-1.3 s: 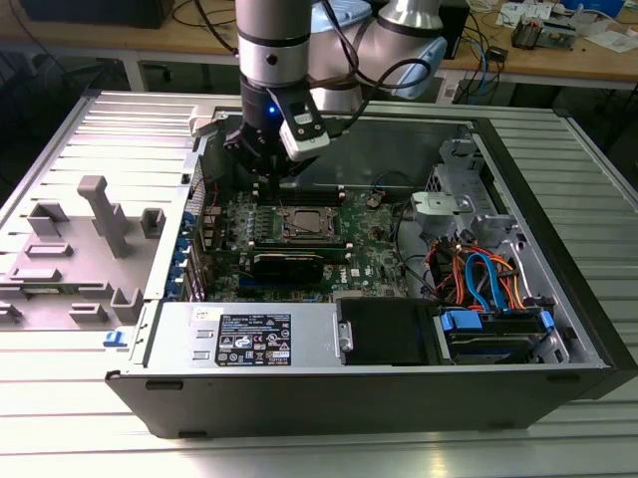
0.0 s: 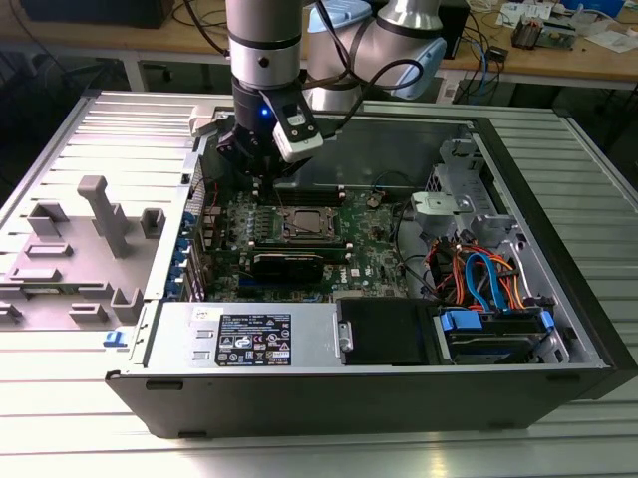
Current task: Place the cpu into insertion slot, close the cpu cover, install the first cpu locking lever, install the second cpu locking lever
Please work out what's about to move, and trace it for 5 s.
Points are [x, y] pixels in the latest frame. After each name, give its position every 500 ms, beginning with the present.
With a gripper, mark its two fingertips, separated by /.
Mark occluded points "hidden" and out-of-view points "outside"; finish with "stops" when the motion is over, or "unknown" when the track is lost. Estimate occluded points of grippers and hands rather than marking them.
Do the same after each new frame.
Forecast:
gripper: [268, 195]/[268, 195] [268, 194]/[268, 194] [268, 194]/[268, 194] [264, 194]/[264, 194] [263, 194]/[263, 194] [262, 190]/[262, 190] [262, 187]/[262, 187] [263, 185]/[263, 185] [263, 182]/[263, 182] [270, 181]/[269, 181] [276, 181]/[275, 181]

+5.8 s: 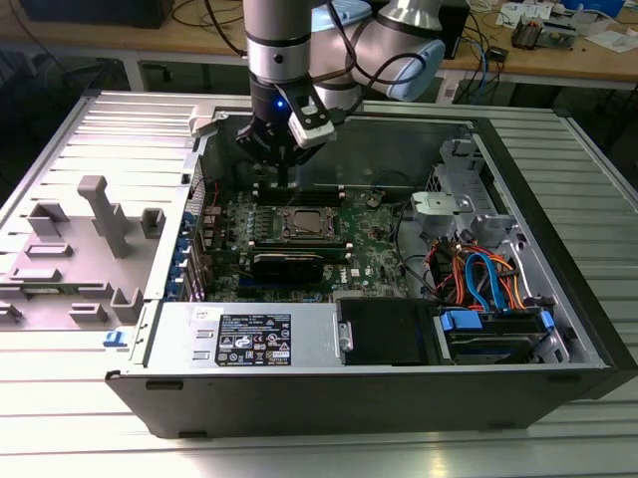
gripper: [284, 183]/[284, 183] [289, 185]/[289, 185] [290, 187]/[290, 187] [291, 189]/[291, 189] [294, 189]/[293, 189] [297, 188]/[296, 188] [299, 189]/[298, 189] stops

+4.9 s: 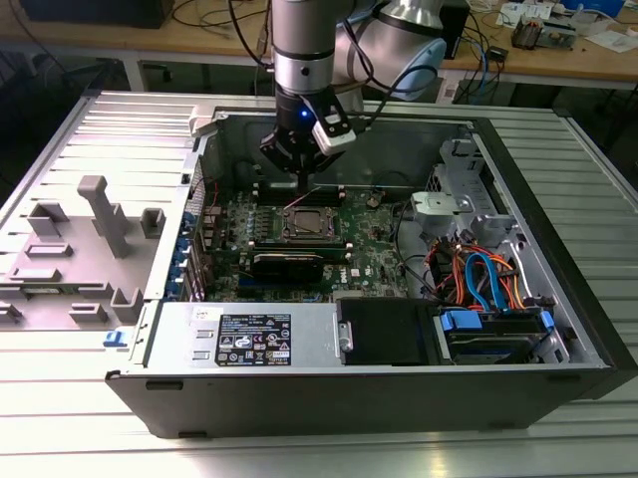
gripper: [302, 190]/[302, 190] [305, 190]/[304, 190] [308, 191]/[307, 191] [311, 193]/[311, 193] [313, 194]/[313, 194] [316, 197]/[316, 197] stops

